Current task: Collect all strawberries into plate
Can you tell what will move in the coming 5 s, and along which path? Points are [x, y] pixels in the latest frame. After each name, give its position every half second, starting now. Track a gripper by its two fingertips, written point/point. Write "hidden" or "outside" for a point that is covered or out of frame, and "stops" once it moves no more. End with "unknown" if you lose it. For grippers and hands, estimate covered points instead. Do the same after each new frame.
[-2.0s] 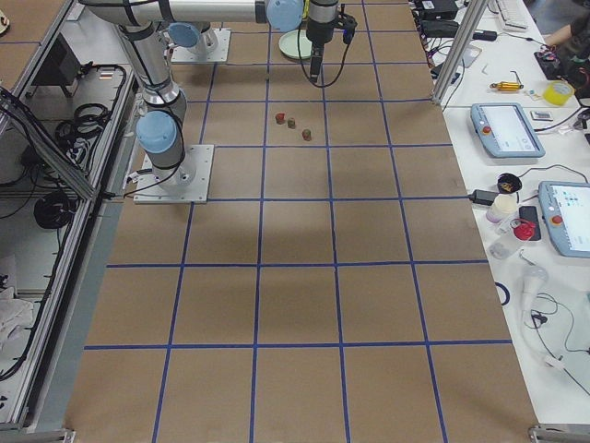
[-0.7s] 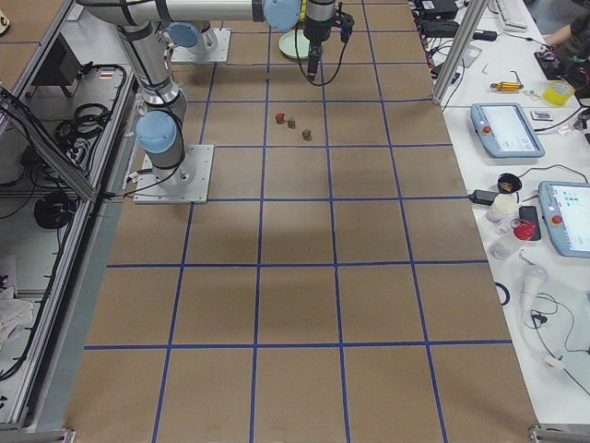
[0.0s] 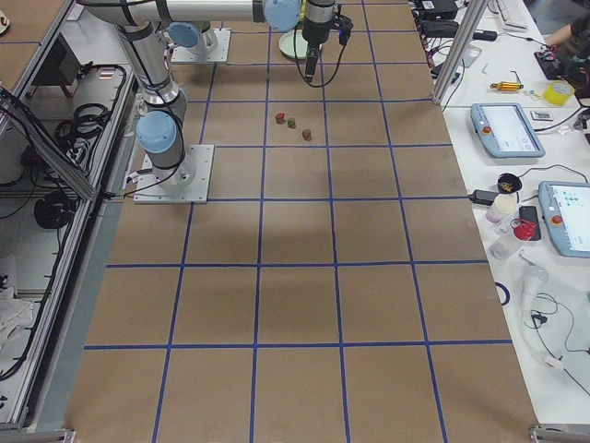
red-green strawberry: [307, 135] [307, 135] [307, 135] [307, 135] [307, 135] [307, 135] [308, 133] [316, 118] [316, 100] [309, 80] [304, 83]
right gripper: [308, 81]/[308, 78] [307, 93]/[307, 89] [306, 107]/[306, 103] [304, 128]/[304, 123] [304, 137]/[304, 132] [305, 138]/[305, 133] [306, 135]/[306, 131] [314, 120]/[314, 116] [315, 102]/[315, 98] [308, 82]/[308, 79] [303, 83]/[303, 80]

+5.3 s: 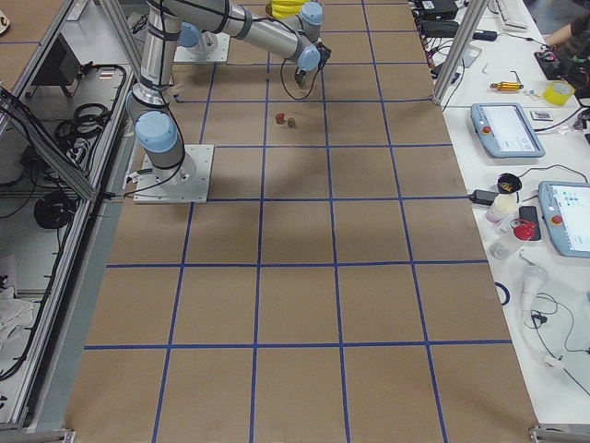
green-topped strawberry: [291, 123] [291, 123] [291, 123] [291, 123] [291, 123] [291, 123] [291, 122] [290, 122] [298, 104] [296, 96] [293, 91]
right gripper: [300, 84]/[300, 80] [303, 85]/[303, 80] [307, 97]/[306, 90] [298, 114]/[296, 108] [291, 125]/[290, 119] [291, 125]/[290, 120] [290, 124]/[289, 120] [290, 123]/[289, 119] [298, 105]/[297, 102] [295, 97]/[294, 93] [293, 92]/[292, 88]

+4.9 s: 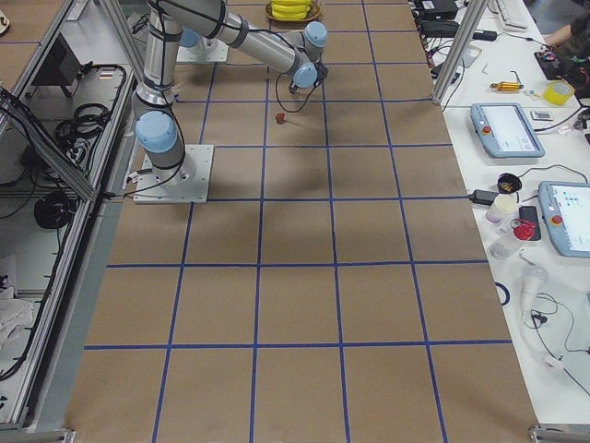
red strawberry: [280, 118] [280, 118] [280, 118] [280, 118] [280, 118] [280, 118] [281, 117] [289, 108] [296, 98] [303, 90] [303, 90]
right gripper: [292, 91]/[291, 88] [295, 95]/[294, 91] [298, 98]/[297, 93] [294, 106]/[293, 101] [287, 116]/[287, 110] [282, 122]/[282, 117] [283, 120]/[283, 116] [290, 110]/[290, 106] [296, 100]/[296, 97] [302, 91]/[302, 88] [301, 92]/[301, 88]

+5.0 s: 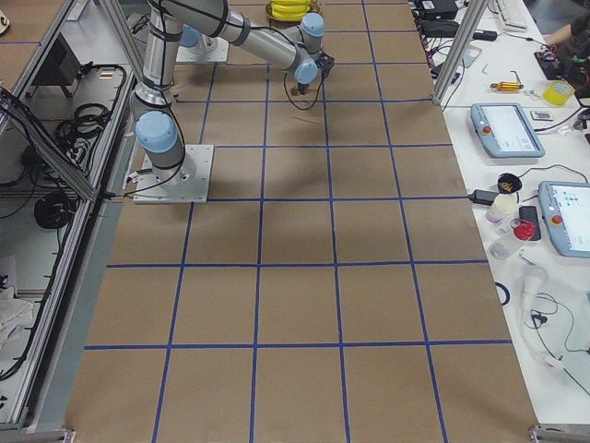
right gripper: [301, 92]/[301, 88] [308, 97]/[308, 92] [311, 99]/[311, 95] [305, 98]/[305, 93] [307, 98]/[307, 93] [314, 99]/[314, 94] [309, 91]/[309, 86] stops

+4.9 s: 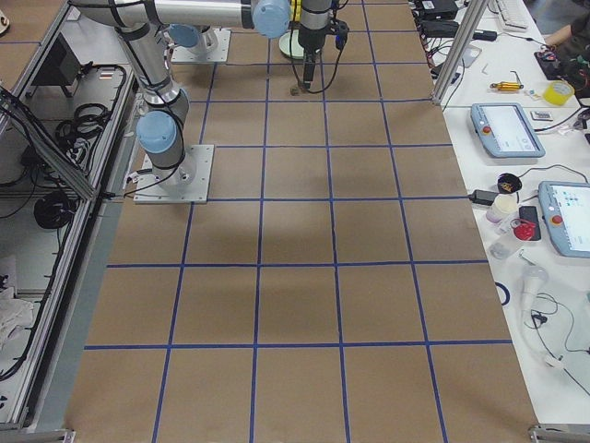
left gripper: [309, 32]/[316, 32] [308, 48]/[316, 48] [308, 63]/[315, 63] [305, 70]/[312, 70] [303, 75]/[310, 75] [301, 79]/[308, 79] [299, 82]/[306, 82] [298, 83]/[305, 83] [298, 84]/[305, 84] [300, 82]/[305, 82] [303, 77]/[309, 77]

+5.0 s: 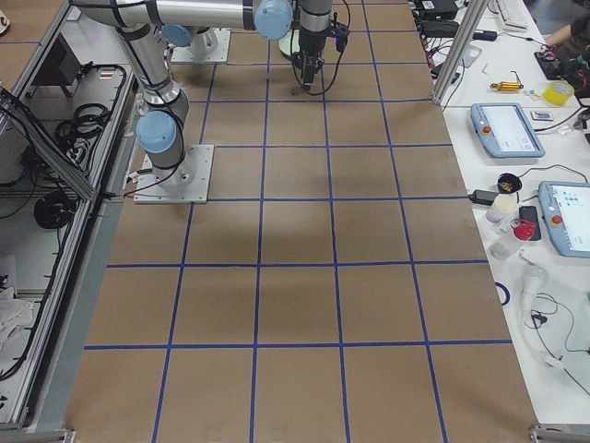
left gripper: [303, 77]/[309, 77] [303, 66]/[309, 66] [302, 56]/[308, 56] [301, 46]/[308, 46] [302, 58]/[309, 58] [303, 72]/[310, 72] [301, 86]/[308, 86] [303, 84]/[309, 84] [305, 78]/[311, 78] [306, 69]/[312, 69] [305, 53]/[310, 53]

